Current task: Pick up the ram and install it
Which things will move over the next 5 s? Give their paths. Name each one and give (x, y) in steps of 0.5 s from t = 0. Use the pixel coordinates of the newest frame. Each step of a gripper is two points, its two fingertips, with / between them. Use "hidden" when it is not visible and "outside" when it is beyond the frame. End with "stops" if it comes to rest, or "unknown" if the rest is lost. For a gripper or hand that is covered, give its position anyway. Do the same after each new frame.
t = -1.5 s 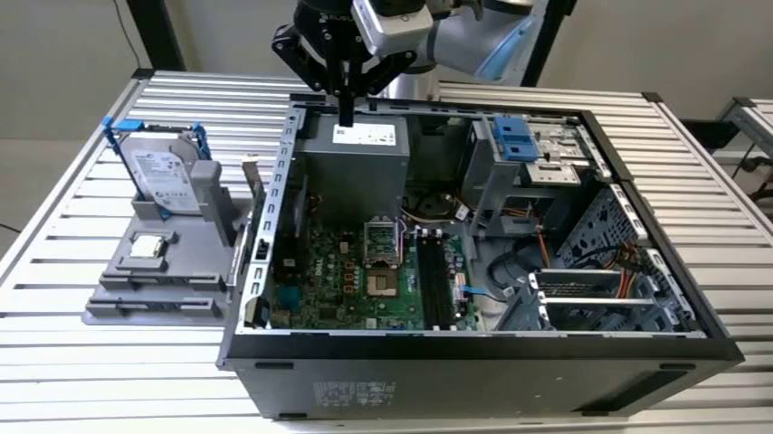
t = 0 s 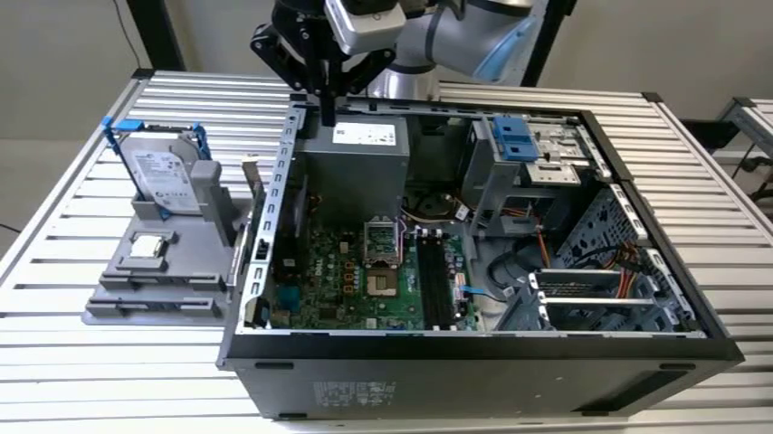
gripper: (329, 124)/(329, 124) (322, 124)/(322, 124) (313, 123)/(313, 123) (305, 123)/(305, 123) (298, 123)/(298, 123) (291, 123)/(291, 123) (285, 123)/(285, 123) (278, 122)/(278, 122) (271, 122)/(271, 122) (264, 122)/(264, 122) (256, 122)/(256, 122)

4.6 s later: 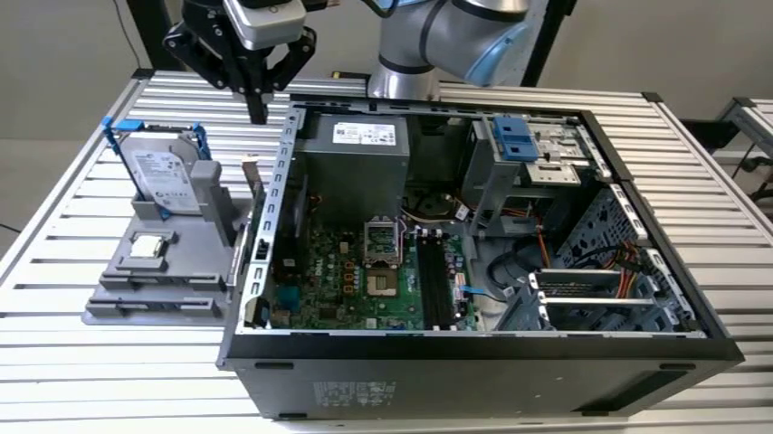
gripper: (263, 122)/(263, 122) (255, 122)/(255, 122) (246, 121)/(246, 121) (236, 121)/(236, 121) (225, 121)/(225, 121) (215, 121)/(215, 121) (203, 120)/(203, 120) (193, 120)/(193, 120) (182, 120)/(182, 120) (172, 119)/(172, 119) (162, 119)/(162, 119)

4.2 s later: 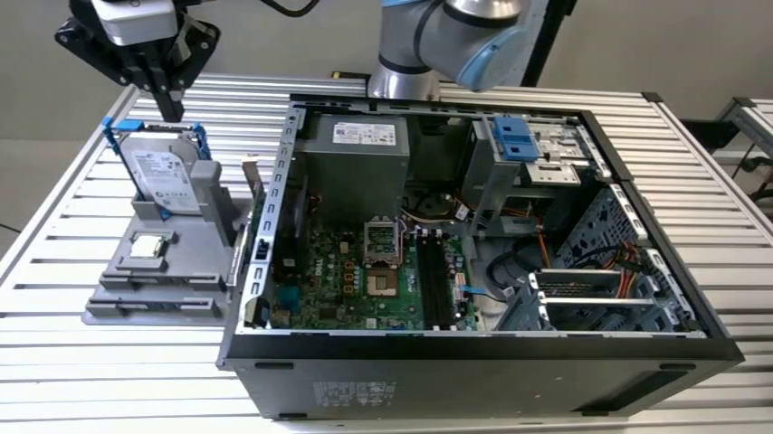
gripper: (178, 120)/(178, 120) (168, 119)/(168, 119) (158, 119)/(158, 119) (148, 119)/(148, 119) (138, 118)/(138, 118) (130, 118)/(130, 118) (126, 118)/(126, 118) (125, 118)/(125, 118) (124, 119)/(124, 119) (121, 125)/(121, 125) (117, 131)/(117, 131)

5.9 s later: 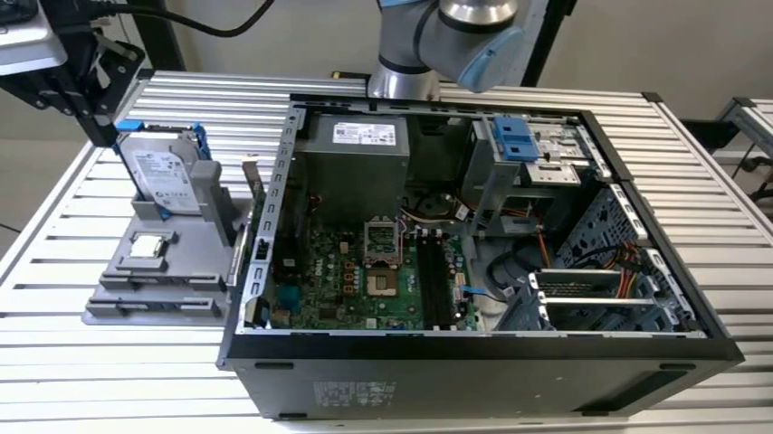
gripper: (111, 143)/(111, 143) (108, 150)/(108, 150) (105, 156)/(105, 156) (102, 162)/(102, 162) (98, 168)/(98, 168) (93, 175)/(93, 175) (90, 181)/(90, 181) stops

